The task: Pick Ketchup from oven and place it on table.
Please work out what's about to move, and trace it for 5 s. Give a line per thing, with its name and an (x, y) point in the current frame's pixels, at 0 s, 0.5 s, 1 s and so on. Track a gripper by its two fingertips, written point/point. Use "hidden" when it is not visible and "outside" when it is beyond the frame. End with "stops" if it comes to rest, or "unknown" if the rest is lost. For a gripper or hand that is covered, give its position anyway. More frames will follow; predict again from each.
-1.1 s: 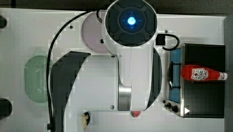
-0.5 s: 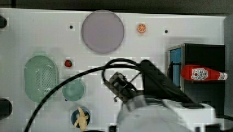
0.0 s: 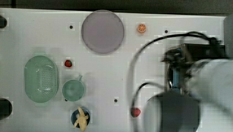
red ketchup bottle: hidden (202, 73) (202, 73) (202, 73) (202, 74) (204, 72) (200, 50) (173, 26) hidden hidden (127, 71)
gripper: (183, 84)/(170, 61) (210, 90)/(204, 70) (220, 86)/(219, 65) (205, 82)/(205, 64) (198, 78)/(197, 66) (202, 81)/(200, 67) (206, 65)/(197, 50) (154, 49)/(139, 40) (120, 63)/(106, 57) (123, 71)/(112, 66) (128, 83)/(118, 77)

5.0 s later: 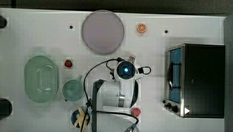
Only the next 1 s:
gripper: (128, 82)/(117, 76) (132, 81)/(119, 72) (137, 67)/(123, 53)

